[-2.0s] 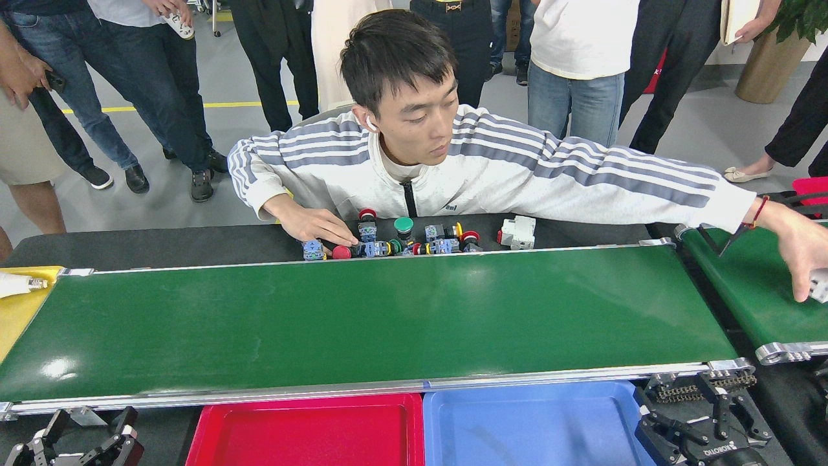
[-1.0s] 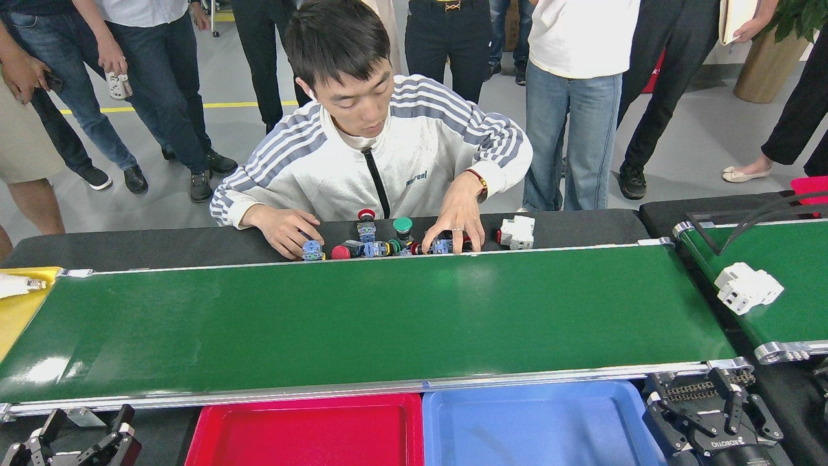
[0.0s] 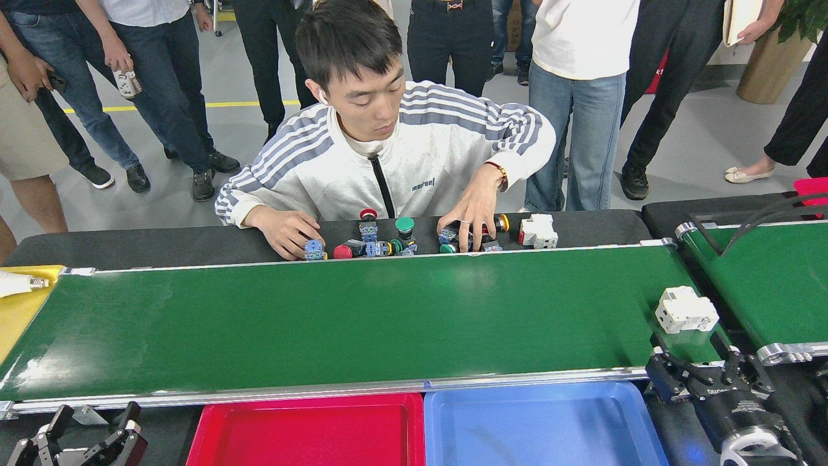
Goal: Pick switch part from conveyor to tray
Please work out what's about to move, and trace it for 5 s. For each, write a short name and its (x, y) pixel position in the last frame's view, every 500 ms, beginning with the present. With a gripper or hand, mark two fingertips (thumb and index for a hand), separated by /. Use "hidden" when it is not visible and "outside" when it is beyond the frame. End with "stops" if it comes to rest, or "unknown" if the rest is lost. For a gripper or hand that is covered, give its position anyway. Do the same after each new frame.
white circuit breaker: (686, 311) (661, 313) (635, 315) (608, 316) (593, 318) (594, 405) (593, 445) stops
red push-button switch: (490, 243) (612, 189) (789, 278) (760, 291) (702, 324) (657, 335) (628, 336) (599, 338) (577, 336) (544, 327) (504, 325)
green push-button switch: (448, 242) (585, 184) (808, 284) (791, 294) (734, 311) (681, 320) (648, 323) (622, 325) (599, 326) (567, 324) (528, 322)
red push-button switch: (468, 242) (576, 175) (810, 271) (781, 257) (749, 257) (722, 264) (690, 287) (663, 297) (636, 300) (609, 301) (582, 302)
yellow push-button switch: (490, 225) (587, 169) (816, 266) (821, 261) (811, 262) (780, 262) (744, 265) (707, 280) (676, 287) (650, 288) (624, 290)
green push-button switch: (383, 249) (385, 249) (386, 249) (386, 249) (385, 249) (377, 249) (401, 246) (457, 244) (493, 221) (731, 242) (795, 276)
green push-button switch: (405, 232) (407, 232) (408, 232) (408, 232) (407, 232) (385, 235) (410, 236) (463, 235) (495, 213) (722, 229) (782, 252)
red push-button switch: (369, 225) (371, 225) (371, 225) (371, 225) (370, 225) (367, 227) (396, 220) (335, 228) (305, 232) stops
hand on the left: (318, 225)/(325, 243) (318, 228)/(321, 241) (316, 230)/(318, 241) (316, 229)/(318, 241) (308, 227)/(309, 244) (320, 220)/(317, 238) (321, 225)/(320, 239) (316, 218)/(325, 212) outside outside (352, 216)/(371, 219)
hand on the right: (439, 229)/(463, 250) (553, 173)/(582, 189) (802, 313)/(818, 282) (809, 258)/(826, 260) (518, 209)/(528, 222) (367, 220)/(372, 239) (391, 234)/(407, 251) (444, 236)/(470, 244) (475, 215)/(506, 222) (694, 243)/(719, 247) (738, 254)/(763, 265)
robot's left gripper: (72, 408)/(135, 406) (73, 403)/(136, 402) (82, 398)/(144, 397) (82, 390)/(143, 389) (82, 387)/(143, 386) (80, 392)/(141, 390) (78, 393)/(140, 391) (80, 393)/(141, 391) (82, 384)/(142, 382) stops
robot's right gripper: (713, 338)/(657, 338) (702, 336)/(647, 338) (669, 330)/(617, 336) (639, 317)/(590, 327) (596, 313)/(593, 314) (632, 417)/(581, 437) (660, 400)/(603, 402) (660, 362)/(604, 369) (629, 343)/(576, 351) (577, 319)/(537, 327) (534, 316)/(533, 316)

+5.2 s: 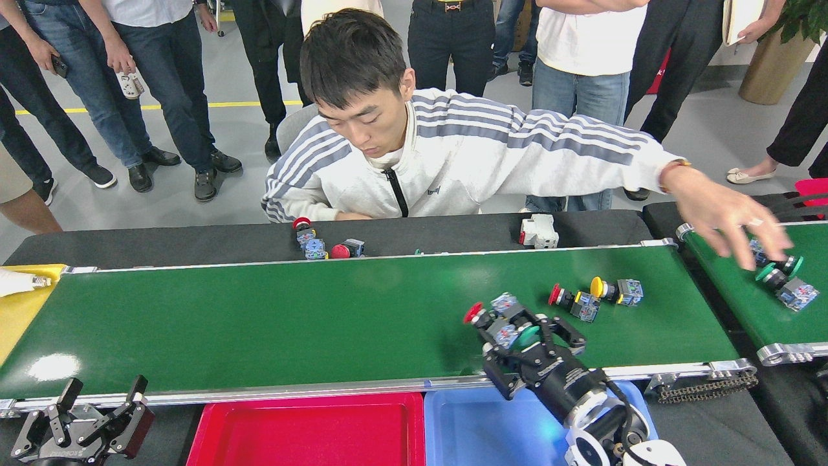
white circuit breaker with red lever: (538, 232) (545, 233) (542, 233) (543, 233) (551, 234) stops
red push-button switch: (492, 326) (360, 445) hidden hidden hidden hidden hidden hidden hidden hidden hidden
green push-button switch: (516, 321) (357, 427) (323, 448) (324, 447) (329, 445) stops
red push-button switch: (573, 302) (551, 304) (520, 304) (495, 306) (472, 307) (431, 346) (371, 426) hidden hidden hidden hidden
yellow push-button switch: (616, 291) (595, 294) (565, 294) (539, 295) (515, 295) (489, 295) (462, 296) (431, 296) (409, 298) (377, 298) (353, 297)
green push-button switch: (787, 286) (746, 299) (677, 319) (653, 320) (631, 325) (607, 328) (579, 328) (547, 328) (522, 329) (487, 328) (454, 314)
green push-button switch: (774, 258) (757, 267) (732, 285) (681, 315) (660, 319) (637, 322) (610, 322) (578, 322) (553, 323) (519, 322) (482, 318)
red push-button switch: (347, 250) (353, 249) (350, 249) (379, 236) (615, 238) (810, 282) (784, 292) (715, 308) (680, 315) (645, 314) (618, 313)
green push-button switch: (418, 254) (424, 253) (404, 248) (380, 222) (613, 220) (802, 257) (773, 255) (765, 267) (742, 284) (689, 308) (660, 312)
red push-button switch: (305, 232) (318, 218) (337, 230) (333, 229) (342, 233) (345, 235) (343, 235) (343, 240) (541, 219) (775, 290) (728, 309)
green push-button switch: hidden hidden (323, 245) (321, 244) (323, 242) (326, 242) (326, 242) (333, 239) (517, 219) (788, 287) (782, 295)
red push-button switch: (316, 250) (318, 245) (310, 241) (309, 242) (313, 240) (316, 239) (316, 240) (326, 241) (546, 216) (794, 273) (809, 272)
red push-button switch: hidden hidden hidden hidden hidden hidden hidden (323, 247) (328, 246) (329, 245) (392, 248)
hand on the left: (352, 216)/(371, 219) (320, 220)/(324, 210) (348, 214)/(348, 226) (340, 219)/(343, 231) (341, 225)/(337, 246) (345, 227)/(338, 248) (341, 226)/(335, 247) (328, 219)/(328, 243) (341, 228)/(343, 245) (342, 234)/(344, 249) (379, 219)/(382, 235)
hand on the right: (724, 254)/(750, 268) (437, 240)/(452, 247) (401, 244)/(413, 252) (382, 224)/(386, 243) (613, 235)/(622, 242) (677, 267)/(684, 260) (381, 231)/(388, 243) (348, 242)/(364, 252) (505, 204)/(541, 227) (745, 286)/(788, 273) (448, 220)/(456, 233)
robot's left gripper: (82, 380)/(142, 379) (77, 368)/(138, 367) (77, 370)/(138, 370) (78, 370)/(138, 370) (79, 367)/(140, 366) (102, 356)/(160, 357) (101, 356)/(160, 357) (100, 375)/(158, 376) (102, 372)/(161, 374) (234, 299)/(282, 313) (300, 302)/(345, 315)
robot's right gripper: (496, 320)/(495, 321) (376, 397)/(349, 453) (586, 381)/(532, 388) (584, 348)/(529, 354) (503, 301)/(456, 316) (457, 305)/(455, 306) (398, 398)/(360, 450) (588, 389)/(539, 405) (603, 365)/(551, 376) (559, 342)/(511, 358) (473, 311)/(450, 319)

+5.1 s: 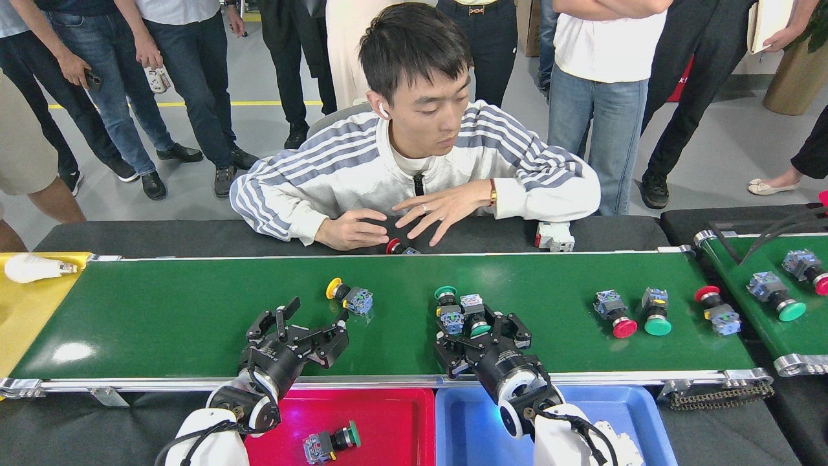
white circuit breaker with red lever: (555, 236) (551, 234) (547, 233) (552, 223) hidden hidden (813, 290) (777, 291) (732, 294) (692, 301) (664, 302)
yellow push-button switch: (349, 296) (319, 299) (286, 294) (295, 315) (336, 416) (343, 433) (343, 434) (341, 439) (336, 446) stops
green push-button switch: (449, 312) (412, 345) (371, 447) (365, 464) (374, 465) (375, 465) (375, 465) (375, 465) hidden hidden hidden
green push-button switch: (476, 317) (444, 351) hidden hidden hidden hidden hidden hidden hidden hidden hidden
red push-button switch: (615, 313) (584, 313) (550, 312) (523, 313) (509, 317) (482, 310) (452, 303) (420, 303) (385, 303) (351, 304) (324, 304)
green push-button switch: (656, 312) (624, 311) (590, 310) (563, 309) (550, 315) (532, 315) (492, 333) (398, 425) (387, 445) stops
red push-button switch: (717, 311) (668, 313) (635, 311) (608, 312) (596, 319) (568, 312) (537, 305) (503, 308) (467, 306) (433, 306) (405, 306)
green push-button switch: (776, 295) (694, 317) (659, 315) (633, 315) (621, 322) (597, 324) (569, 324) (536, 323) (499, 322) (463, 321) (434, 322)
red push-button switch: (807, 271) (769, 271) (721, 280) (697, 307) (689, 324) (664, 326) (634, 325) (601, 324) (564, 321) (528, 318) (486, 333)
red push-button switch: (402, 249) (530, 214) (788, 258) (798, 272) (787, 286) (742, 304) (694, 320) (660, 318) (623, 314) (586, 312) (558, 313)
hand on the left: (386, 216)/(388, 233) (373, 224)/(376, 236) (369, 231)/(375, 240) (368, 232)/(373, 241) (378, 237)/(387, 246) (393, 234)/(403, 245) (406, 230)/(416, 242) (403, 231)/(412, 243) (394, 232)/(403, 244) stops
hand on the right: (395, 207)/(396, 225) (510, 214)/(528, 226) (679, 216)/(707, 226) (561, 214)/(579, 223) (782, 238)/(786, 231) (613, 223)/(609, 217) (397, 204)/(388, 200) (368, 207)/(360, 199) (358, 209)/(350, 202) stops
robot's left gripper: (301, 302)/(346, 314) (298, 303)/(342, 313) (287, 295)/(309, 296) (298, 311)/(300, 312) (318, 403)/(353, 445) (232, 387)/(278, 406) (219, 385)/(266, 402) (210, 359)/(260, 373) (300, 324)/(348, 341) (316, 316)/(362, 328) (309, 308)/(356, 315)
robot's right gripper: (461, 313)/(452, 316) (427, 350)/(426, 351) (392, 416)/outside (639, 403)/(586, 405) (585, 346)/(531, 351) (543, 312)/(513, 316) (507, 314)/(506, 314) (406, 398)/(361, 443) (611, 390)/(555, 395) (565, 332)/(513, 338) (503, 317)/(502, 317)

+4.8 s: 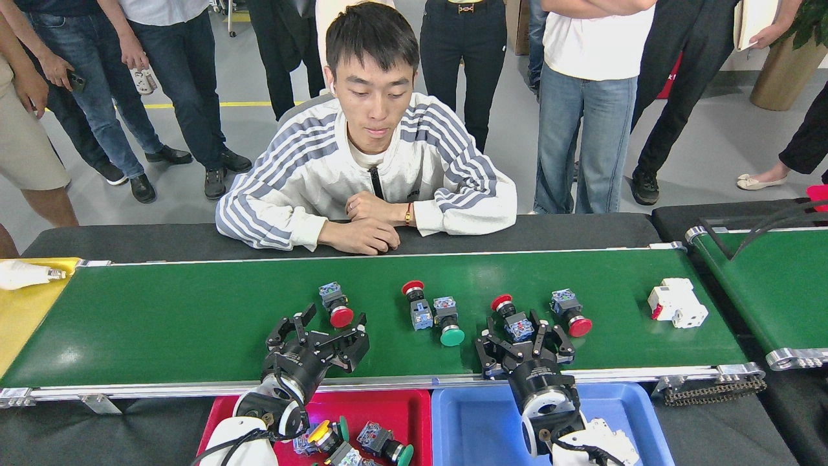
white circuit breaker: (602, 445) (602, 445) (609, 450) (609, 450) (616, 454) (615, 454) (613, 451) (612, 450) stops
white circuit breaker with red lever: (677, 303) (646, 302) (632, 308) (604, 311) (582, 313) (555, 325) (537, 386) (528, 443) (526, 450) stops
green push-button switch: (320, 435) (317, 436) (319, 431) (317, 432) (261, 414) (259, 416) stops
yellow push-button switch: (335, 445) (331, 446) (330, 443) (311, 453) (265, 459) (250, 461) (242, 463) stops
red push-button switch: (336, 304) (307, 305) (339, 338) hidden (357, 440) stops
red push-button switch: (418, 306) (388, 306) (369, 306) (340, 308) (319, 307) (292, 306) (259, 307) (232, 297) (206, 292) (180, 291) (152, 293)
green push-button switch: (448, 321) (416, 322) (398, 322) (369, 324) (345, 323) (317, 323) (285, 324) (256, 321) (244, 316) (294, 376) (291, 454)
red push-button switch: (512, 318) (449, 355) (405, 438) (409, 409) (409, 404) (409, 403) (404, 404) stops
red push-button switch: (571, 313) (540, 312) (523, 316) (494, 317) (472, 318) (443, 317) (411, 318) (381, 318) (349, 319) (322, 321) (291, 322)
hand on the right: (354, 211)/(347, 205) (350, 211)/(342, 204) (361, 210)/(353, 203) (362, 210)/(354, 203) (369, 208)/(361, 202) (370, 209)/(362, 202) (365, 209)/(357, 203) (362, 210)/(354, 203) (359, 210)/(351, 203) (357, 208)/(350, 201) (419, 93)/(428, 69)
robot's left gripper: (318, 308)/(364, 318) (307, 302)/(326, 303) (342, 331)/(353, 334) (338, 417)/(381, 456) (218, 393)/(275, 399) (268, 341)/(323, 350) (251, 332)/(304, 336) (234, 312)/(286, 311) (237, 307)/(240, 306) (288, 359)/(318, 376) (251, 383)/(300, 406)
robot's right gripper: (516, 314)/(510, 315) (449, 350)/(443, 353) (414, 383)/(371, 428) (626, 399)/(570, 401) (634, 342)/(578, 337) (566, 305)/(531, 307) (527, 318)/(524, 319) (541, 402)/(489, 424) (672, 373)/(614, 377) stops

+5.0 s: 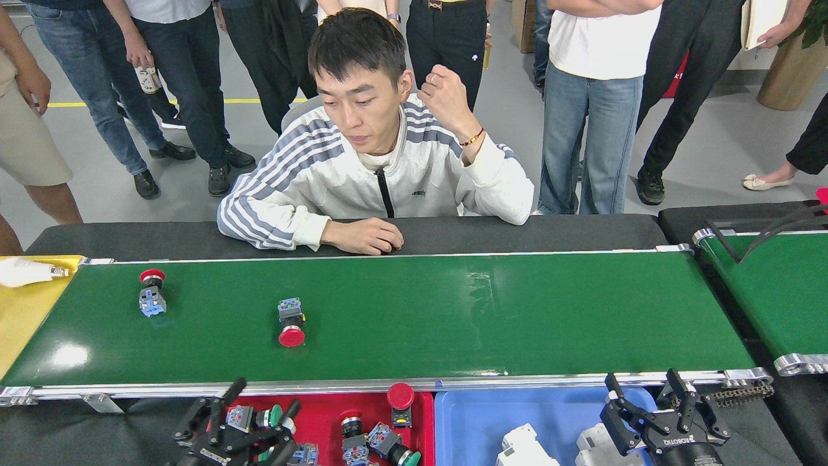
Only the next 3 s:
red push-button switch: (153, 293) (121, 296) (94, 298) (61, 301) (46, 289) (150, 252) (379, 227)
red push-button switch: (291, 322) (259, 324) (231, 323) (215, 320) (258, 359) (313, 463) (318, 463)
hand on the left: (393, 233)/(402, 243) (389, 233)/(398, 245) (388, 233)/(397, 245) (292, 238)/(283, 245) (76, 251)/(31, 251) (157, 248)/(142, 252) (388, 220)/(402, 223)
hand on the right: (419, 93)/(428, 69) (424, 93)/(431, 78) (424, 88)/(405, 93) (419, 92)/(404, 97) (431, 88)/(418, 98) stops
robot's left gripper: (252, 383)/(302, 407) (235, 342)/(290, 353) (226, 315)/(275, 316) (212, 317)/(225, 316) (251, 356)/(297, 376) (216, 400)/(269, 415) (100, 432)/(163, 421)

